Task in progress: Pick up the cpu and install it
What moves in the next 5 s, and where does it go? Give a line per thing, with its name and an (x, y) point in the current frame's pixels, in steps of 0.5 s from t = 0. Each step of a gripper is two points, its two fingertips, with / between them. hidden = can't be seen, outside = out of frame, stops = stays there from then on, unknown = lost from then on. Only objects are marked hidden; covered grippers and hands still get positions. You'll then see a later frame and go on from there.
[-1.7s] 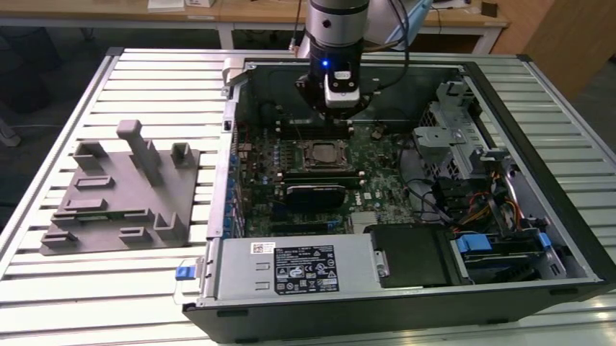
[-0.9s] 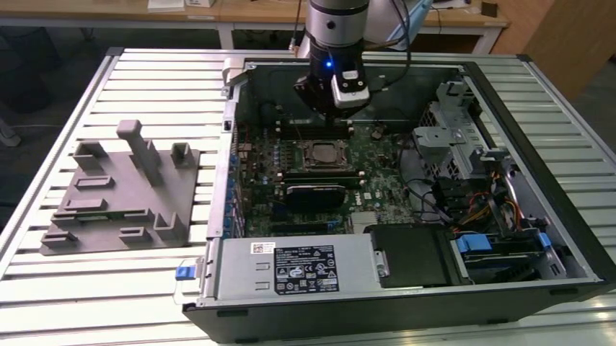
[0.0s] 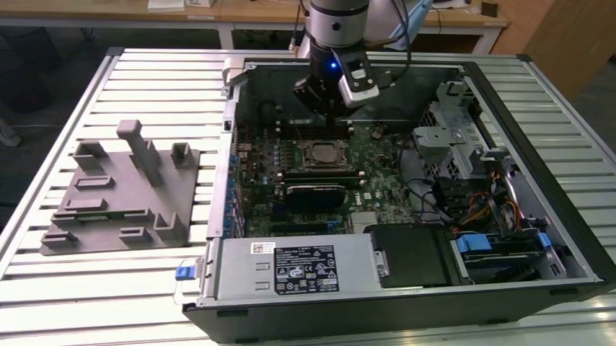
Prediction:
gripper: (329, 133)/(329, 133) (329, 133)/(329, 133) (327, 133)/(327, 133) (325, 133)/(324, 133) (322, 133)/(322, 133) (319, 133)/(319, 133) (312, 134)/(312, 134) (306, 134)/(306, 134) (301, 134)/(301, 134) (297, 134)/(297, 134) (292, 134)/(292, 134)

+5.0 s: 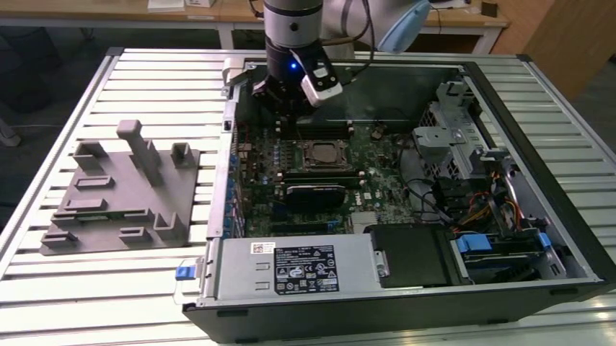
metal CPU socket lever: (297, 131) (297, 131) (297, 131) (297, 131) (298, 131) (299, 130) (301, 129) (303, 129) (308, 130) (312, 132) (317, 133)
gripper: (292, 134)/(292, 134) (289, 133)/(289, 133) (288, 132)/(287, 132) (287, 129)/(287, 129) (287, 126)/(286, 126) (288, 126)/(288, 126) (293, 125)/(292, 125) (298, 125)/(298, 125) stops

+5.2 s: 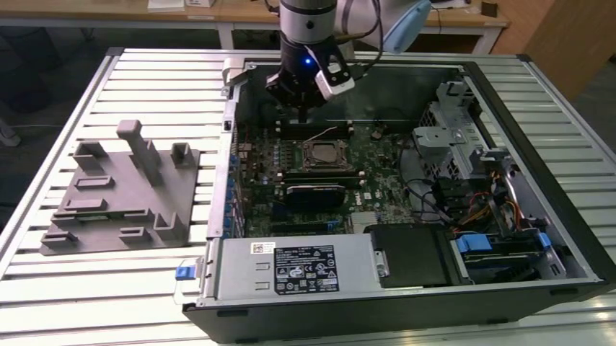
gripper: (302, 124)/(302, 124) (303, 126)/(302, 126) (306, 127)/(306, 127) (308, 128)/(308, 128) (310, 129)/(309, 129) (312, 130)/(312, 130) (314, 131)/(313, 131) (314, 132)/(314, 132) (317, 133)/(317, 133) stops

